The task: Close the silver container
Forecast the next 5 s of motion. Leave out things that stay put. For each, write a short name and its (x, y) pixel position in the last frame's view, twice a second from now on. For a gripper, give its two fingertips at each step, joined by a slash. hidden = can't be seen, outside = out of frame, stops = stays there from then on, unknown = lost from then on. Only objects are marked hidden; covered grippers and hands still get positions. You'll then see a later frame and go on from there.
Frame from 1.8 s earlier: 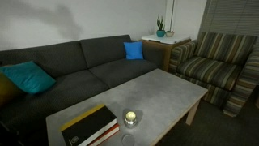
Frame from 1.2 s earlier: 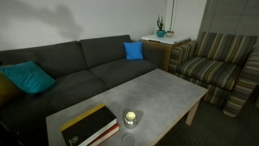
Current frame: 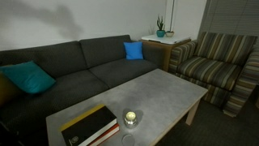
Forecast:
gripper: outside outside outside outside outside outside outside outside (66, 9)/(62, 12) (67, 11)/(62, 14) (91, 42)/(81, 39)

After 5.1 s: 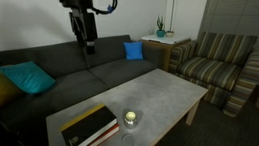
gripper: (93, 53)/(83, 46) (96, 59)/(87, 51) (96, 64)/(86, 56) (106, 84)/(92, 75) (113, 107)/(99, 95) (115, 115)/(101, 102) (119, 119)/(105, 107) (124, 143)/(110, 130) outside/(110, 139) outside/(110, 139) outside/(113, 140)

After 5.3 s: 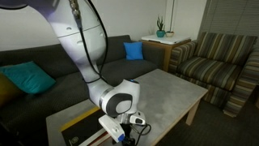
round silver lid: hidden hidden hidden (128, 140) (128, 140) (128, 139) (129, 139) (133, 137) (136, 127) (134, 117) (133, 112)
gripper: outside/(115, 144) outside/(115, 144) outside/(125, 139) (135, 144)/(124, 132) (135, 144)/(124, 133) (133, 142)/(125, 133) (133, 141)/(125, 133) (139, 141)/(131, 133) (143, 129)/(133, 122) (140, 118)/(131, 113) (138, 113)/(128, 109)

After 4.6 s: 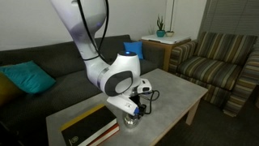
round silver lid: (134, 115) (132, 112) (132, 113) (132, 114) (132, 113) (134, 110) (134, 110) (132, 111) (130, 112) (130, 114) (132, 115)

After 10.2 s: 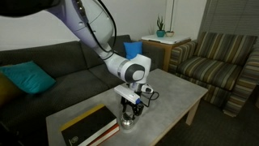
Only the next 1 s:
gripper: (134, 119)/(125, 112) (135, 119)/(124, 111) (143, 114)/(131, 108)

